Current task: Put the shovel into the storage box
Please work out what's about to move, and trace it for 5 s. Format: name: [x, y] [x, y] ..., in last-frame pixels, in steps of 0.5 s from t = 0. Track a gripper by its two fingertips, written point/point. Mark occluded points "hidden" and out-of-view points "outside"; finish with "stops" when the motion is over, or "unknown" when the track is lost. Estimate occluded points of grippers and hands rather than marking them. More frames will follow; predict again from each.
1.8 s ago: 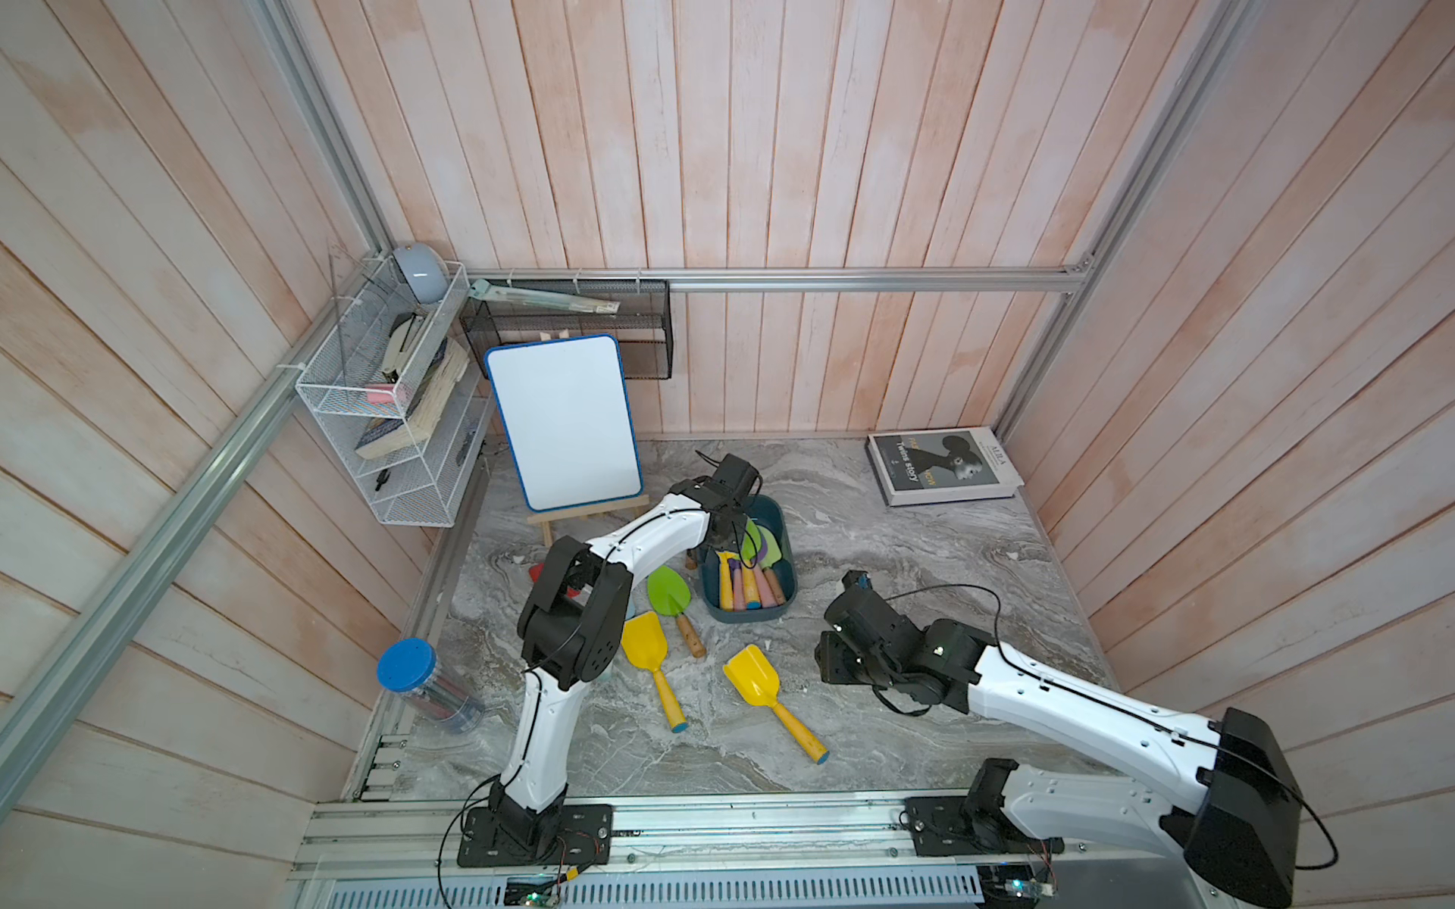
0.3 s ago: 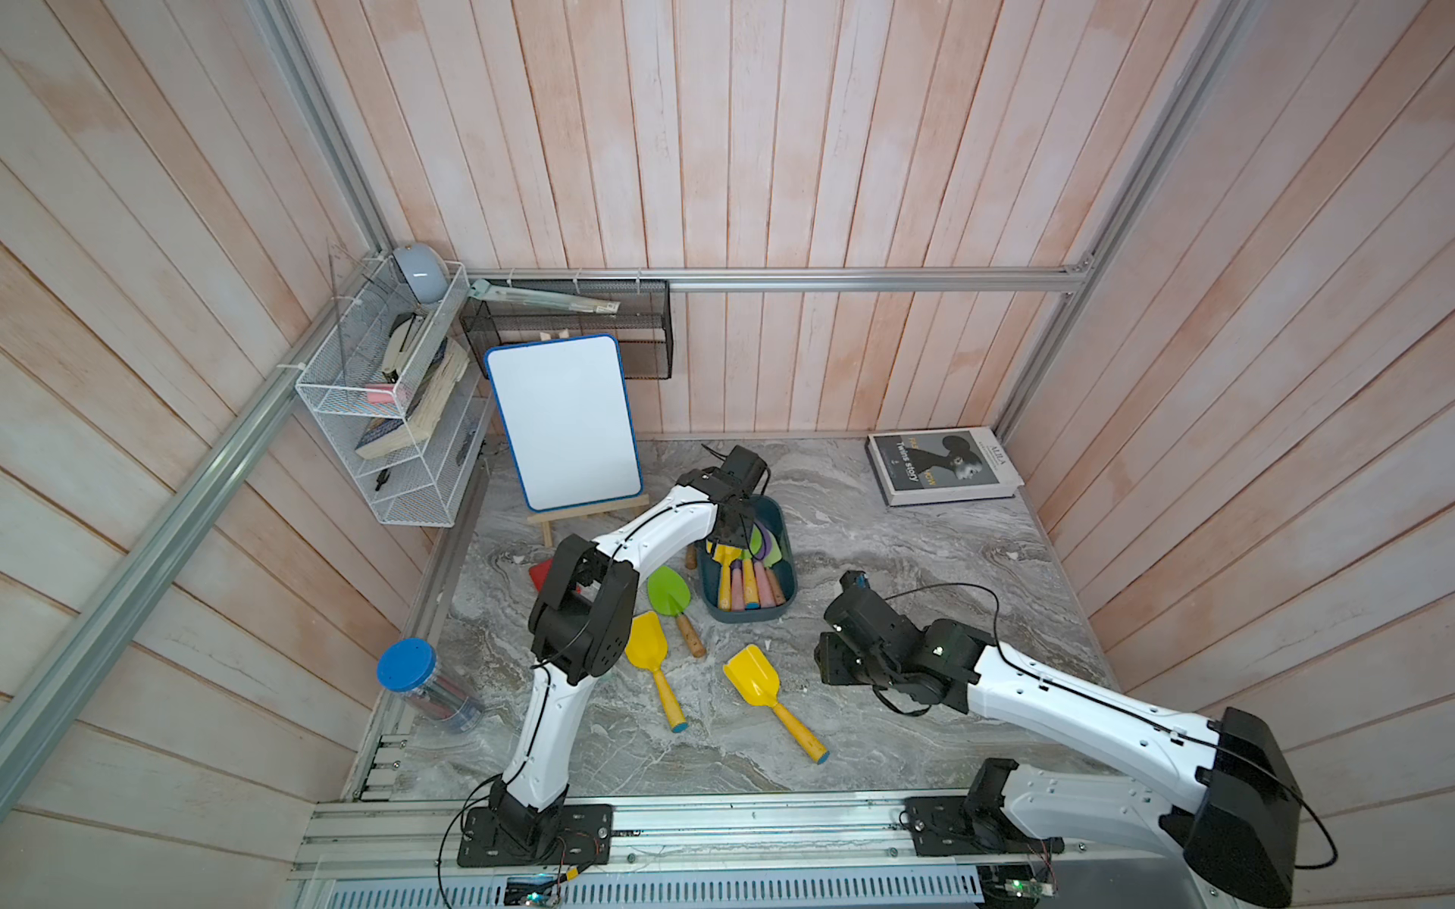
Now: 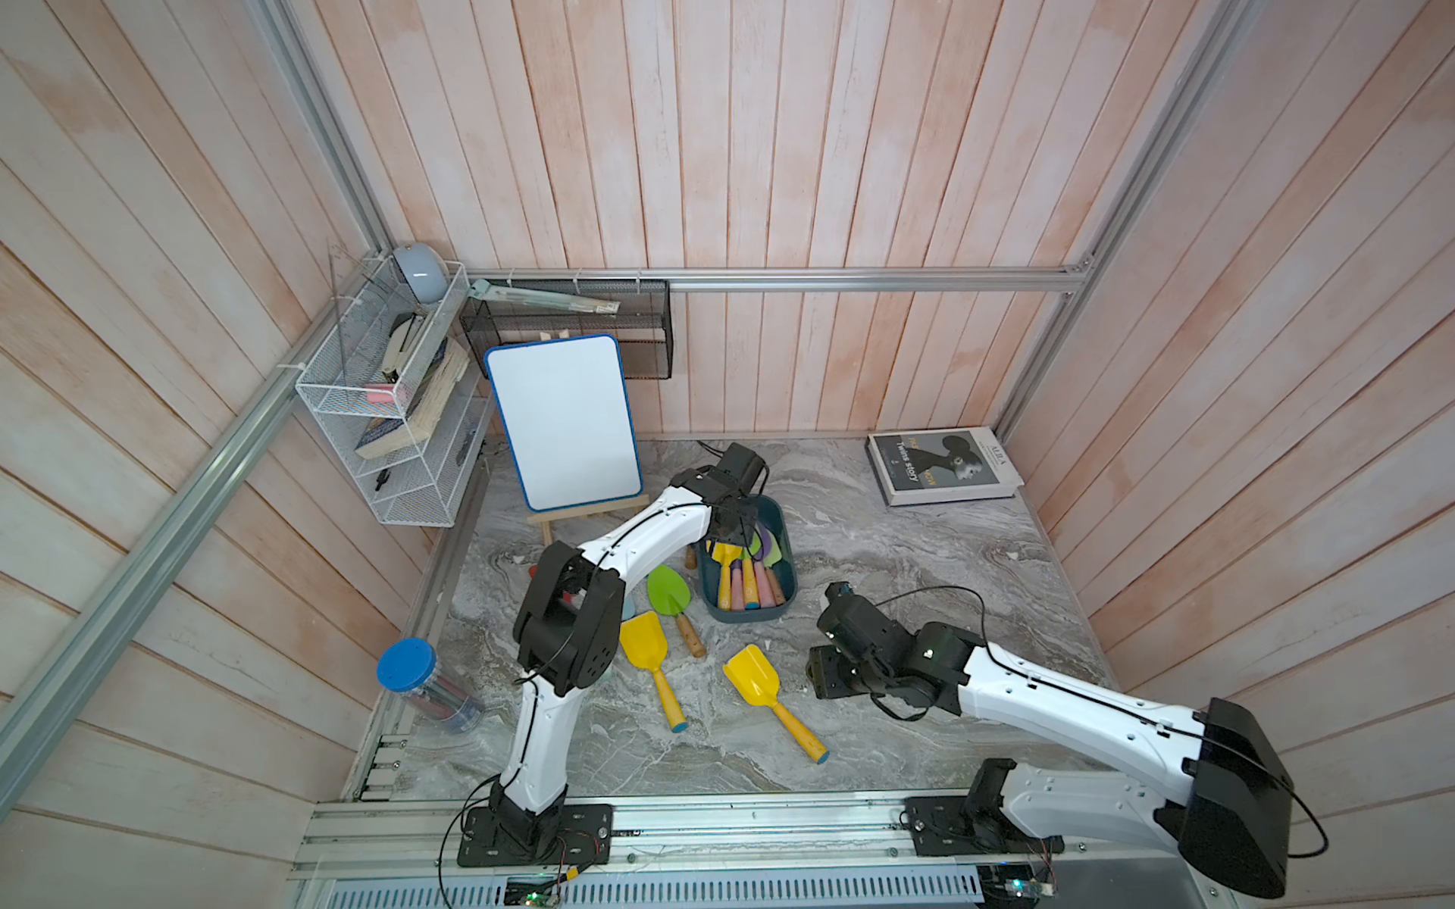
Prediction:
yellow shovel with yellow handle: [768, 695] [768, 695] [768, 695] [771, 693] [778, 684] [804, 644] [807, 600] [797, 594] [792, 595] [790, 596] [779, 582]
robot's left gripper: [707, 525]/[742, 530] [701, 518]/[746, 518] [705, 551]/[748, 547] [710, 567]/[750, 560] [714, 583]/[754, 575] [722, 584]/[760, 576] [747, 588]/[782, 582] [757, 574]/[777, 571] [761, 568]/[776, 566] stops
robot's right gripper: [807, 671]/[839, 666] [785, 728]/[817, 711] [784, 738]/[813, 721] [787, 742]/[802, 734] [789, 732]/[805, 725] [808, 689]/[825, 688] [796, 644]/[813, 644] [788, 640]/[805, 639] [784, 640]/[801, 639] stops

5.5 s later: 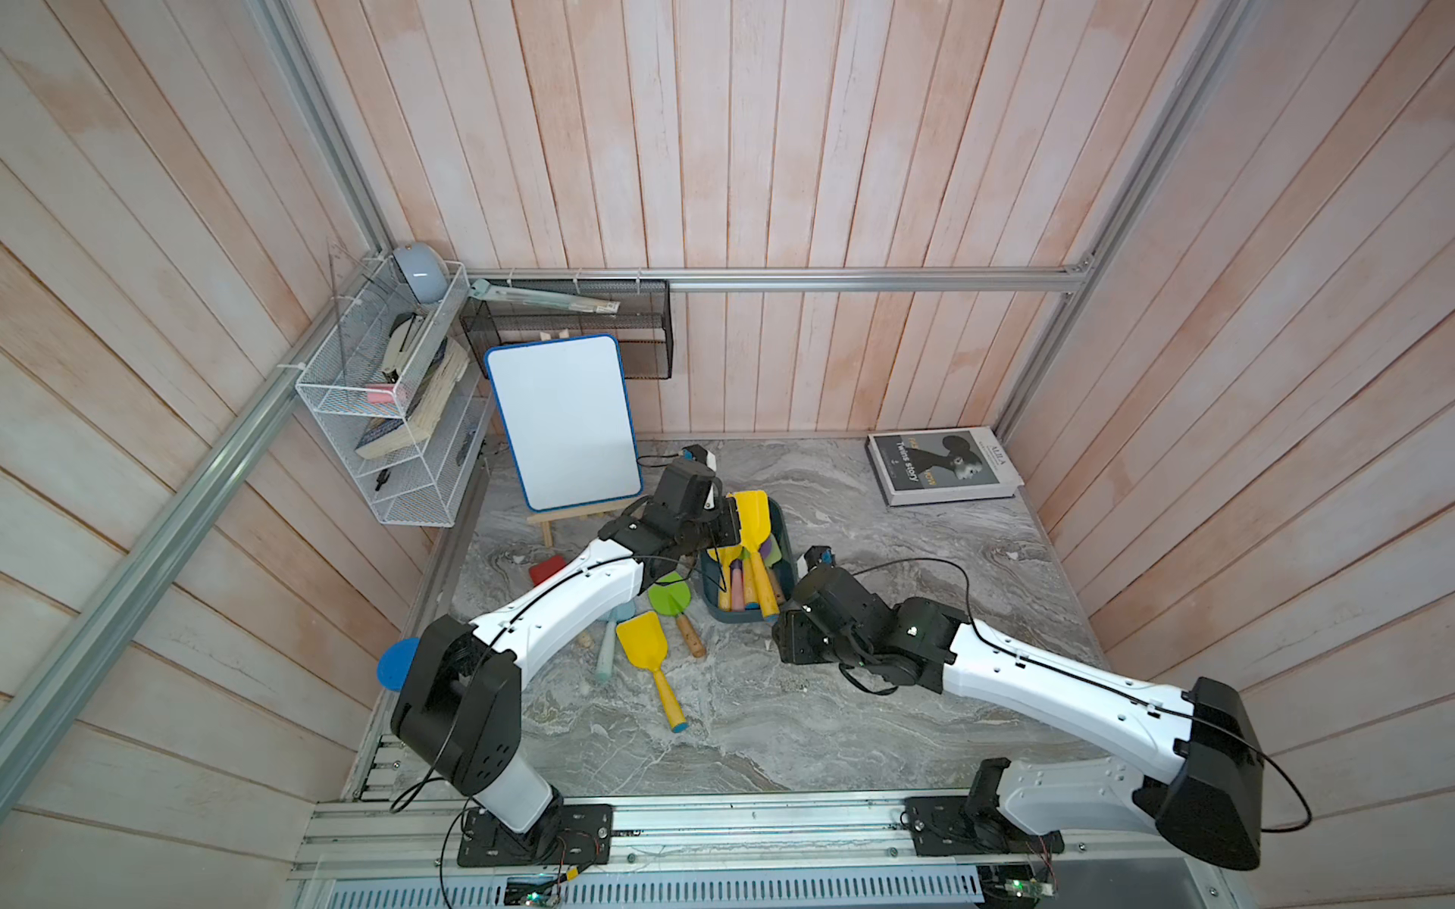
robot's left gripper: [734, 518]/[736, 517] [711, 521]/[713, 521] [716, 513]/[717, 512] [715, 522]/[717, 521] [721, 528]/[723, 528] [720, 533]/[724, 533] [718, 532]/[738, 530] [708, 522]/[740, 520] [696, 515]/[732, 514] [671, 505]/[671, 505] [676, 538]/[677, 538]

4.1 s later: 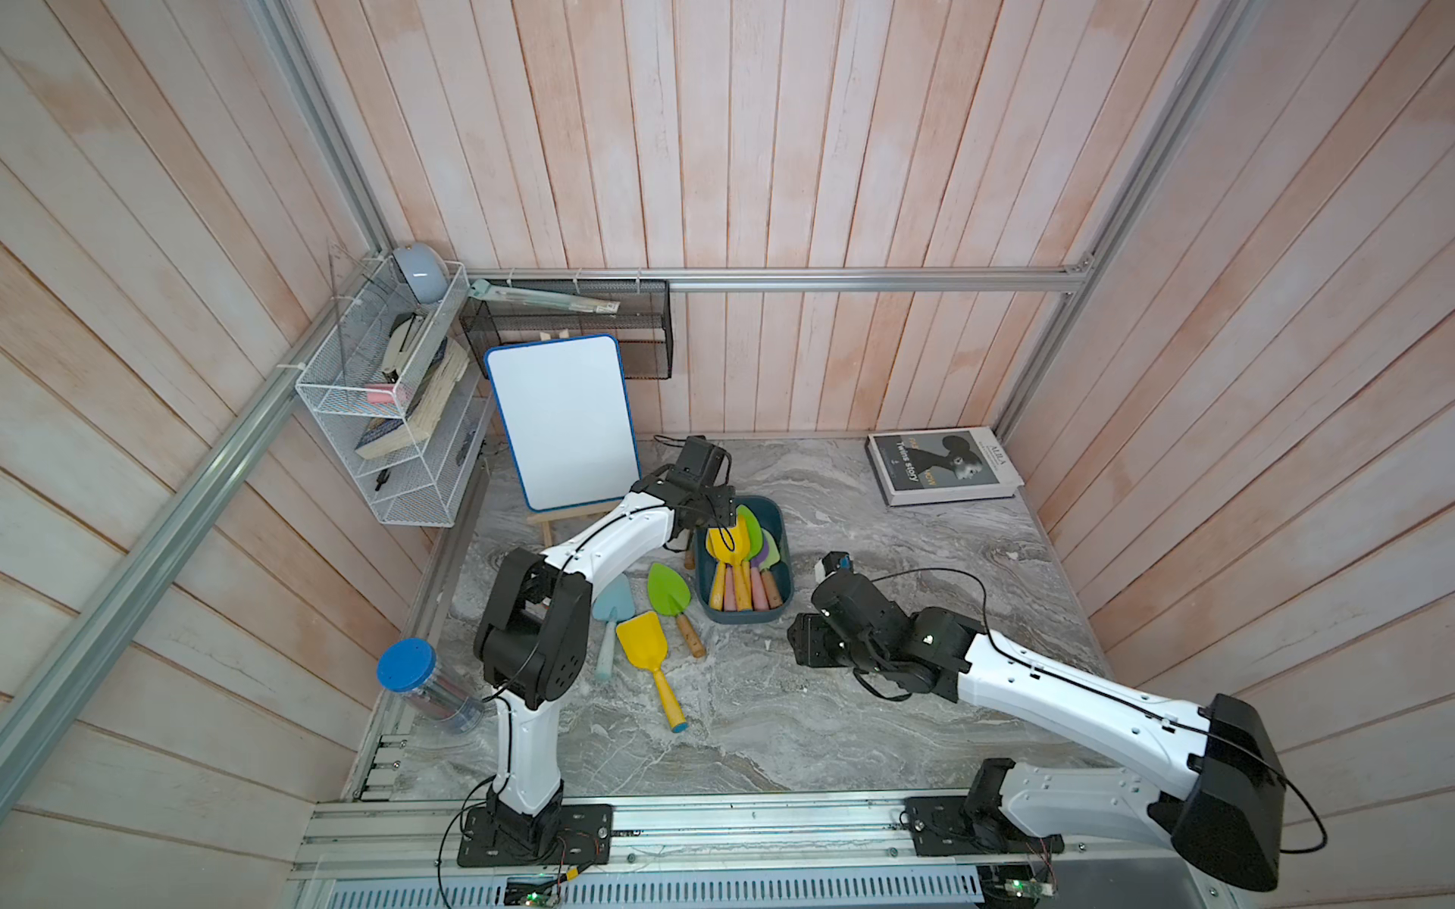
robot's left gripper: [690, 508]/[728, 507] [664, 519]/[664, 519] [680, 538]/[681, 538] [697, 550]/[698, 549] [714, 548]/[714, 548] [710, 549]/[718, 548] [667, 521]/[697, 515] [668, 537]/[701, 531] [672, 542]/[704, 538] [681, 547]/[697, 544] [685, 546]/[697, 545]
robot's right gripper: [789, 633]/[822, 633] [795, 632]/[826, 632] [798, 629]/[829, 630] [801, 633]/[831, 634] [805, 636]/[835, 637] [803, 633]/[833, 635] [770, 616]/[800, 614] [786, 614]/[815, 614] [798, 614]/[827, 615] stops

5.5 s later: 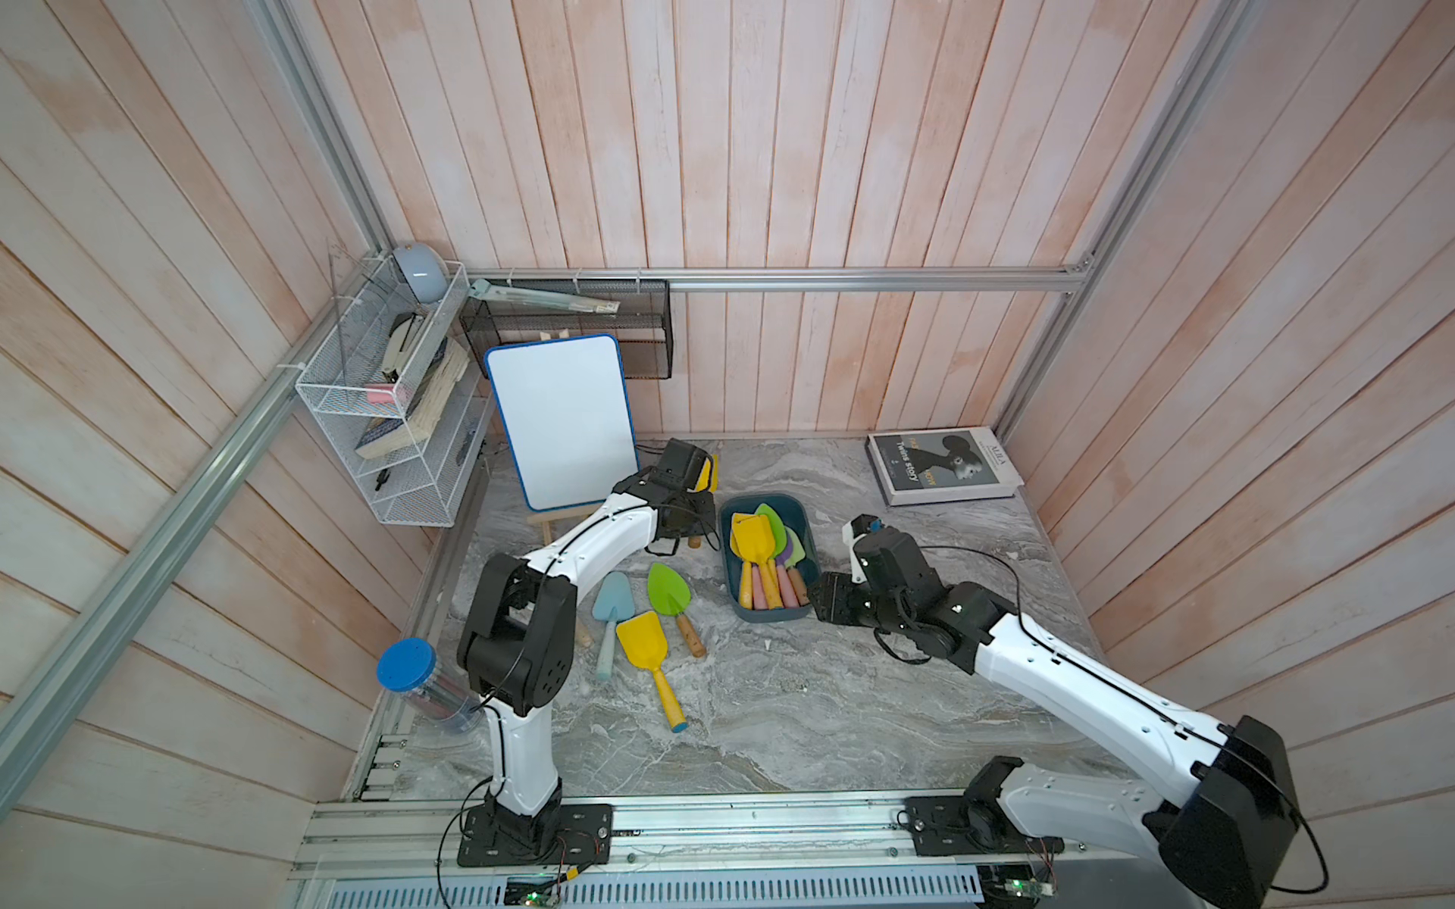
yellow shovel with wooden handle: [702, 495] [733, 509] [755, 520] [761, 522] [765, 519] [773, 516] [790, 520] [787, 528] [783, 535] [780, 541] [777, 546]
robot's left gripper: [692, 521]/[705, 520] [723, 541]/[736, 541] [741, 555]/[755, 556] [746, 555]/[759, 555] [751, 555]/[765, 554] [746, 546]/[786, 546] stops
robot's right gripper: [808, 591]/[837, 594] [779, 529]/[804, 530] [772, 518]/[795, 519] [773, 514]/[789, 516] [773, 511]/[777, 512] [782, 508]/[784, 509] [801, 509]/[803, 509] [794, 516]/[797, 516] [793, 523]/[796, 523] stops

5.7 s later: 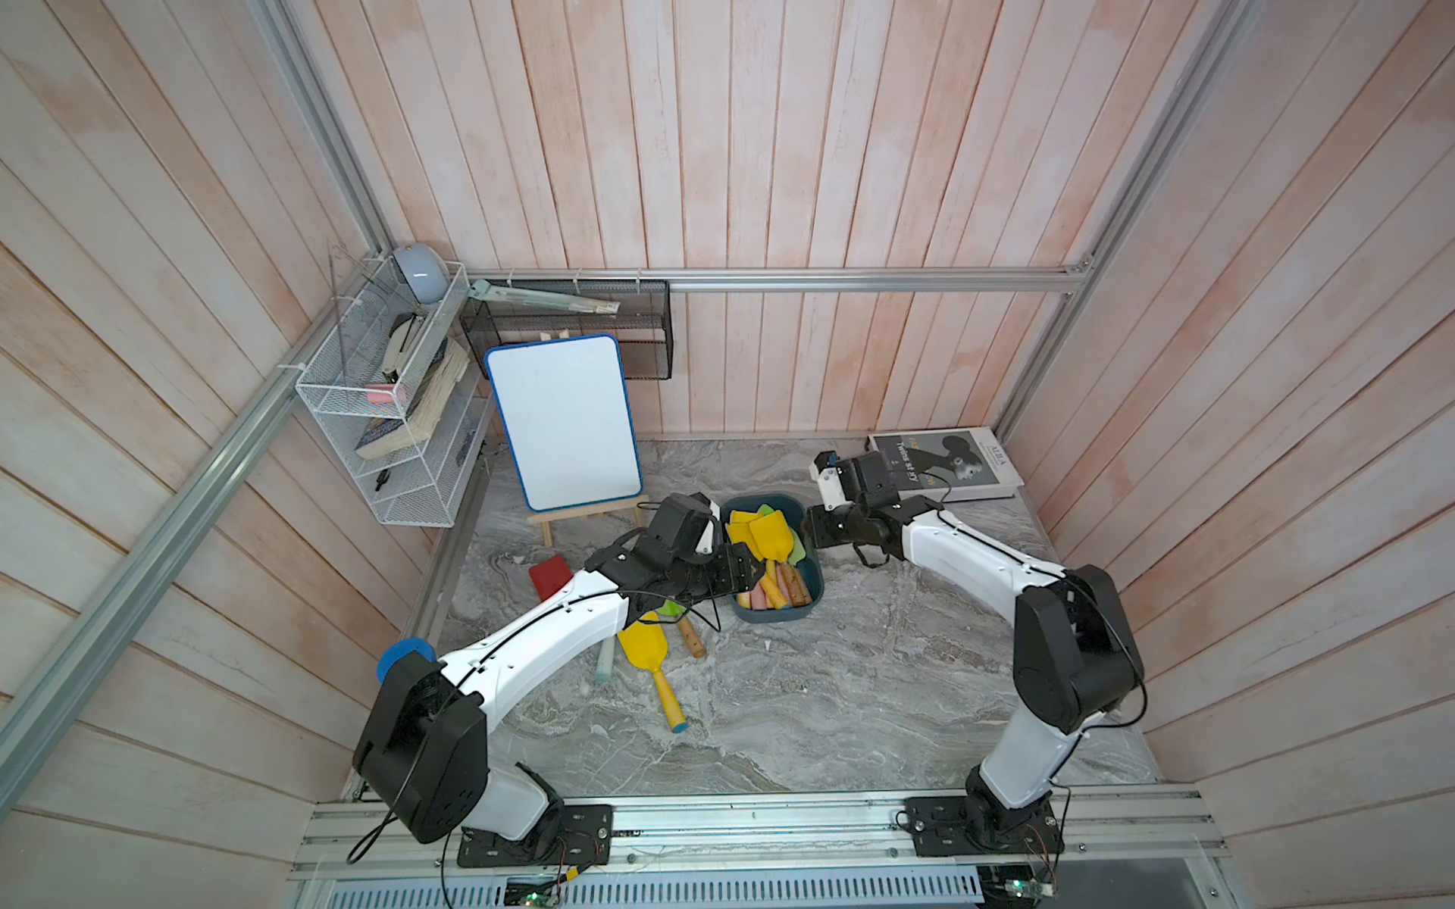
green shovel with wooden handle: [675, 607] [675, 607] [675, 607] [678, 607] [681, 607] [696, 595] [720, 576] [745, 560] [761, 551] [767, 548] [774, 542]
robot's left gripper: [723, 581]/[761, 571] [678, 626]/[717, 609] [676, 653]/[713, 638] [684, 649]/[716, 637] [692, 646]/[704, 641] [682, 647]/[695, 643] [708, 608]/[722, 605] [740, 606]/[754, 604] [757, 605]/[770, 602] [766, 601]/[779, 598] [763, 601]/[788, 597]
robot's right gripper: [801, 526]/[816, 524] [809, 563]/[824, 560] [814, 580]/[828, 578] [820, 585]/[832, 584] [820, 587]/[832, 586] [819, 587]/[830, 585] [805, 571]/[816, 571] [786, 548]/[800, 548] [773, 542]/[788, 543] [773, 542]/[781, 543] [773, 539]/[775, 540]

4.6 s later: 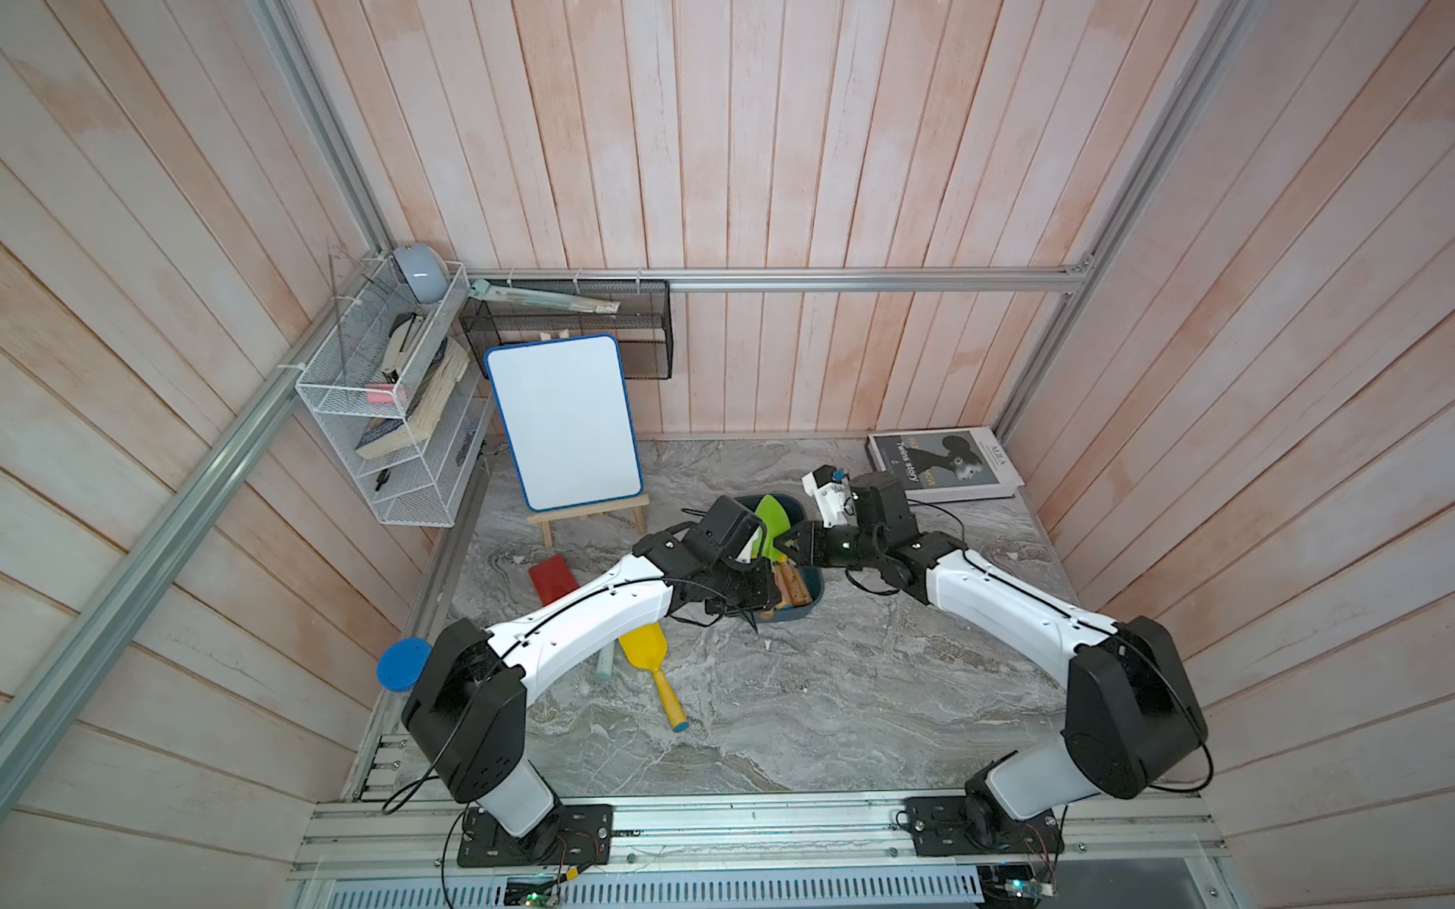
robot's left gripper: [766, 601]/[779, 599] [761, 603]/[794, 597] [753, 597]/[792, 591] [749, 590]/[787, 586] [744, 589]/[783, 585] [744, 590]/[782, 586] [744, 590]/[782, 587] [742, 592]/[781, 588] [731, 603]/[771, 599] [706, 618]/[748, 610] [664, 667]/[707, 655]
robot's right gripper: [774, 542]/[780, 542] [774, 540]/[776, 540] [785, 518]/[787, 518] [784, 512]/[786, 512] [780, 522]/[782, 521] [773, 534]/[775, 534] [773, 540]/[775, 540] [776, 542]/[778, 542] [775, 542]/[783, 541] [782, 531]/[799, 530] [788, 523]/[807, 521]

